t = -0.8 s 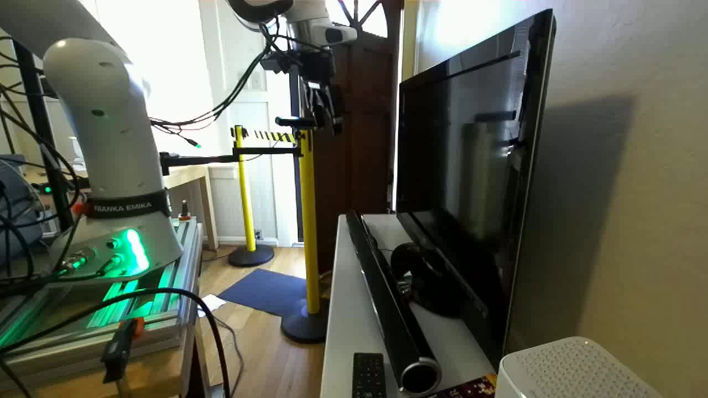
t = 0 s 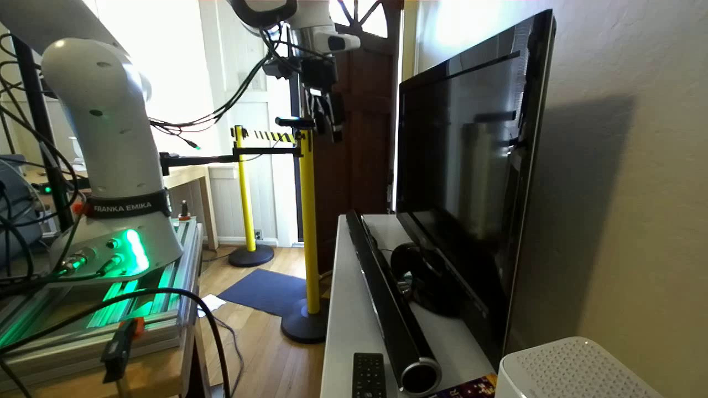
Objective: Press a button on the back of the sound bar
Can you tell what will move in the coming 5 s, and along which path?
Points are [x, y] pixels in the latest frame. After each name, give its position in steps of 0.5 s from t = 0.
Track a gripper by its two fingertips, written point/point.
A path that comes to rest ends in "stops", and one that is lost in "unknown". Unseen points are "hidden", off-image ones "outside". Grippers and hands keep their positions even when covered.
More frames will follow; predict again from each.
gripper: [338, 141]/[323, 135] [351, 182]/[344, 175] [366, 209]/[365, 207] [369, 212]/[369, 212] [377, 236]/[377, 236] [390, 251]/[390, 251] [394, 257]/[394, 257] stops

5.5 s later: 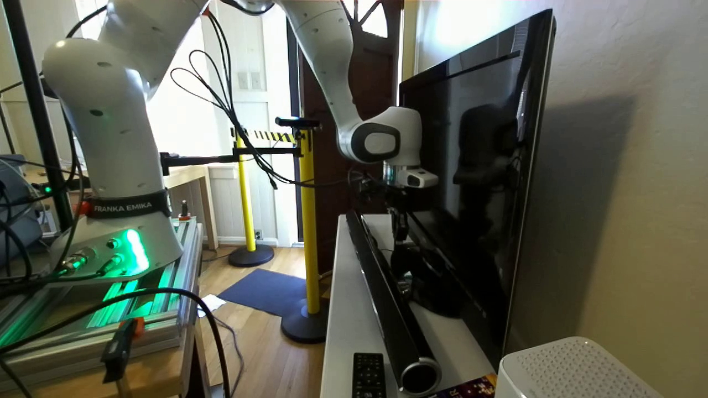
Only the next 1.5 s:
gripper: [398, 252]/[398, 252] [392, 238]/[392, 238] [371, 228]/[372, 225] [364, 185]/[365, 182]

